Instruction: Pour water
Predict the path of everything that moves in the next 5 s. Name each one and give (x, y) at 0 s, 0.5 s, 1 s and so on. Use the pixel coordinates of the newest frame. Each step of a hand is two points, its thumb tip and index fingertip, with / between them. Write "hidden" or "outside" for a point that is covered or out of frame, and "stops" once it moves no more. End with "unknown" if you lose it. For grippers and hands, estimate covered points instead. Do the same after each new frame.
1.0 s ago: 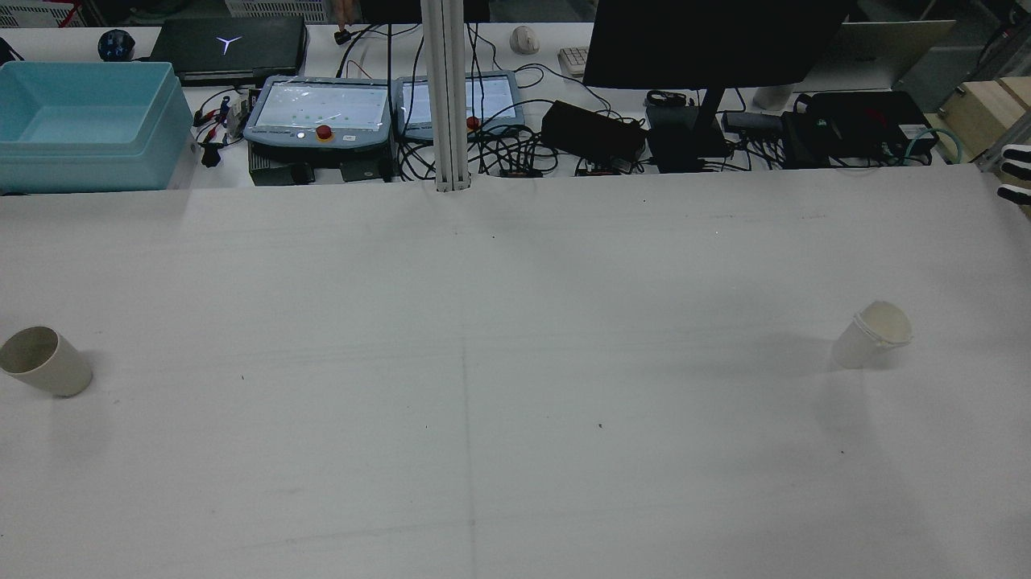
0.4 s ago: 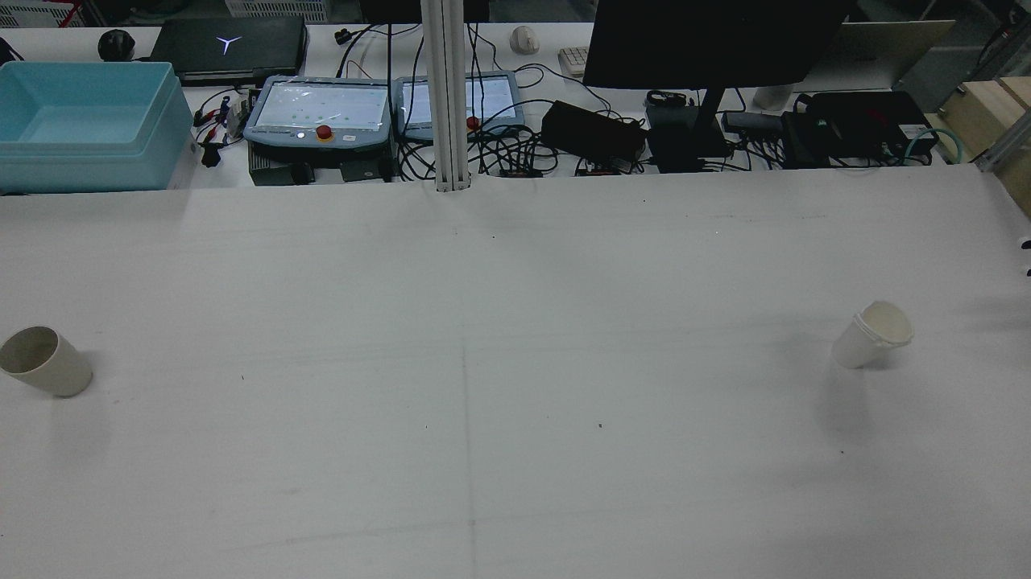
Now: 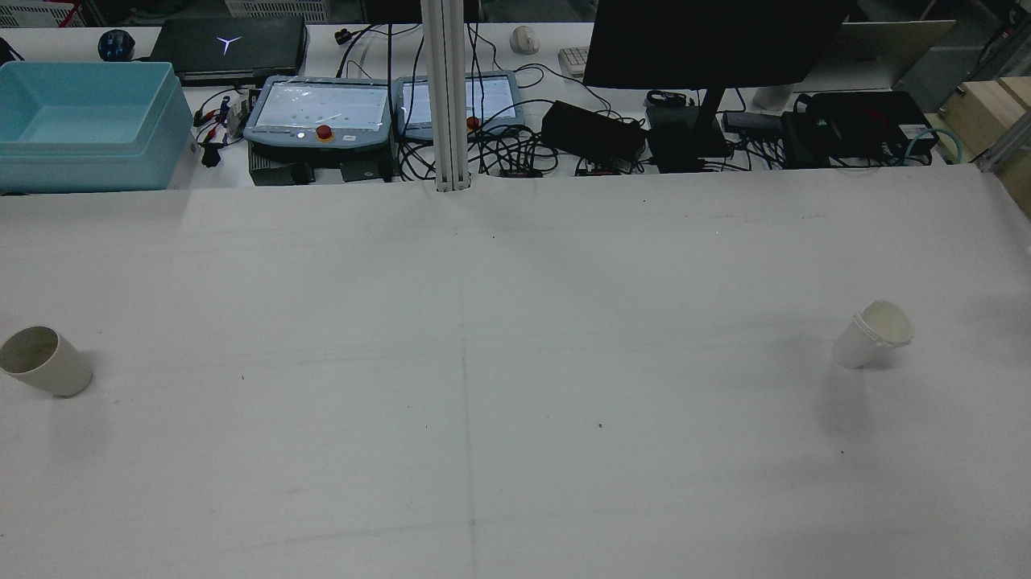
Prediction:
beige cup: (47, 362) (47, 362) (47, 362) (47, 362) (47, 361) (49, 360) (50, 358) (52, 353) (56, 330) (59, 307) (51, 295)
left robot hand: outside outside outside (0, 407)/(23, 304) (6, 406)/(49, 300) (29, 408)/(70, 299) (52, 410)/(91, 298) (73, 406)/(109, 294) (86, 373)/(116, 277) (98, 341)/(123, 260) (93, 322)/(114, 250)
right robot hand: outside (1029, 294)/(1018, 240) (1029, 292)/(1013, 237) (1029, 290)/(1008, 234) (1029, 288)/(1008, 231) (1029, 287)/(1011, 230) (1029, 287)/(1014, 229) (1024, 288)/(1012, 228) (997, 296)/(985, 227) (969, 305)/(958, 226) (945, 321)/(931, 231)

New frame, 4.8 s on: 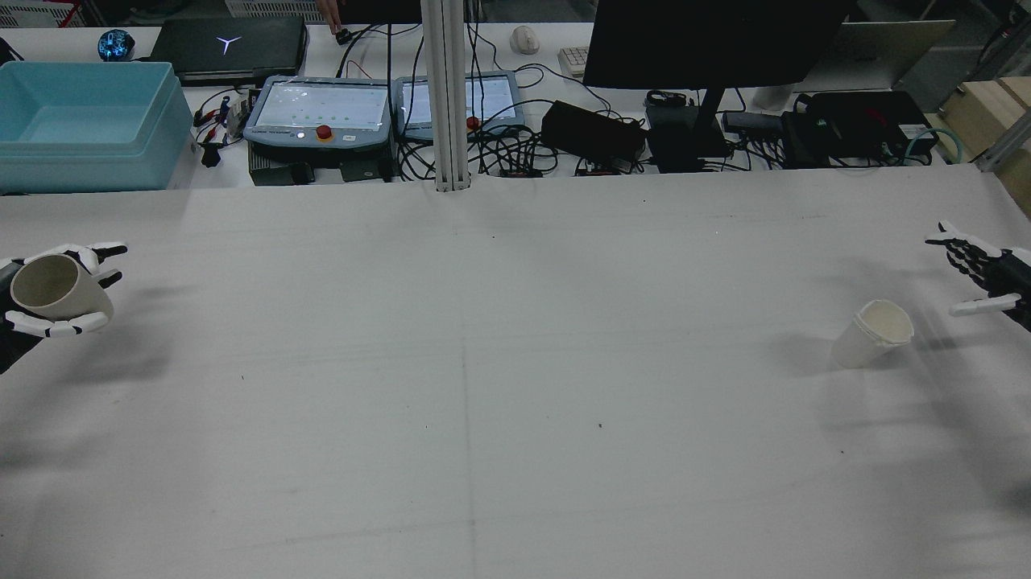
beige cup: (61, 291) (28, 305) (13, 308) (3, 315) hidden (0, 338) (140, 346) (334, 358) (426, 342) (425, 312) (425, 300)
white paper cup: (873, 335) (873, 335) (873, 335) (872, 335) (811, 341) (797, 299) (714, 229) (597, 153) (506, 178) (476, 258) (496, 262)
left robot hand: (106, 318)/(127, 248) (66, 328)/(87, 255) (48, 330)/(69, 256) (31, 333)/(51, 259) (5, 345)/(13, 275) (0, 343)/(13, 273) (150, 361)/(166, 295) (358, 389)/(374, 327) (458, 381)/(474, 322) (458, 350)/(473, 292) (459, 339)/(474, 279)
right robot hand: (950, 310)/(939, 225) (935, 342)/(915, 245) (897, 355)/(885, 257) (864, 367)/(846, 272) (799, 369)/(782, 304) (784, 329)/(772, 267) (706, 263)/(689, 192) (597, 190)/(572, 108) (509, 212)/(478, 137) (480, 285)/(445, 222) (503, 287)/(467, 222)

